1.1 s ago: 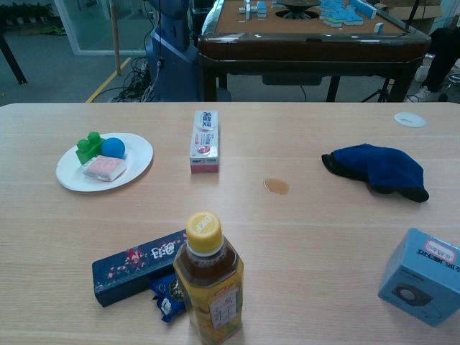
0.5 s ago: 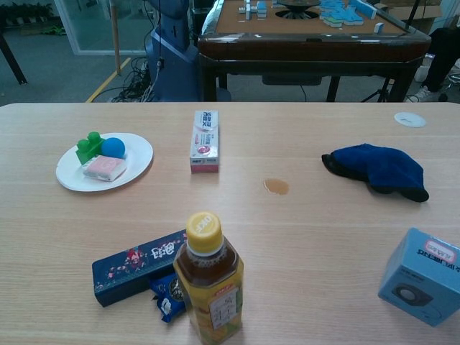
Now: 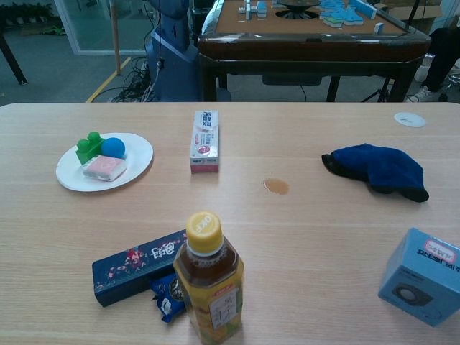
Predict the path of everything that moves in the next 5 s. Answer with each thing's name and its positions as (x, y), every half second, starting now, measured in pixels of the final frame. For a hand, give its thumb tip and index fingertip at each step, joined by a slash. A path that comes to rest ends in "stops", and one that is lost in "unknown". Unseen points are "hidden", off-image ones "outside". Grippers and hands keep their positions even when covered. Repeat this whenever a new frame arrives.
blue cloth with black trim: (378, 170) (378, 170) (378, 170) (381, 170) (355, 164) (310, 153) (291, 180) (301, 180) (308, 178) (267, 199) (287, 187)
five-fingered robot hand: outside (452, 163)/(426, 111) (405, 175)/(382, 127) (383, 179)/(370, 146) (348, 168)/(341, 144) (305, 151)/(297, 128) (283, 180)/(275, 157) (295, 180)/(286, 159) (300, 180)/(293, 158) (257, 202)/(246, 178) (280, 188)/(270, 166)

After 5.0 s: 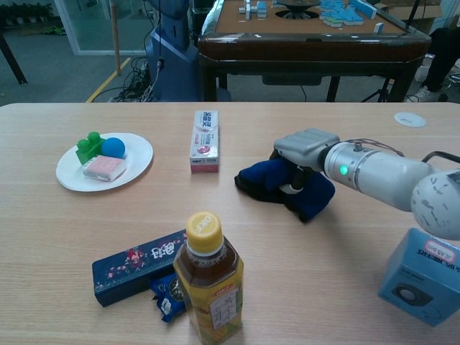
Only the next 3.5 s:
blue cloth with black trim: (287, 187) (308, 168) (269, 193) (268, 198) (312, 172) (377, 148) (387, 170) (386, 177)
five-fingered robot hand: (280, 188)/(270, 166) (301, 167)/(293, 147) (259, 196)/(249, 172) (260, 200)/(249, 175) (305, 172)/(298, 150) (371, 146)/(363, 123) (413, 149)/(393, 98) outside

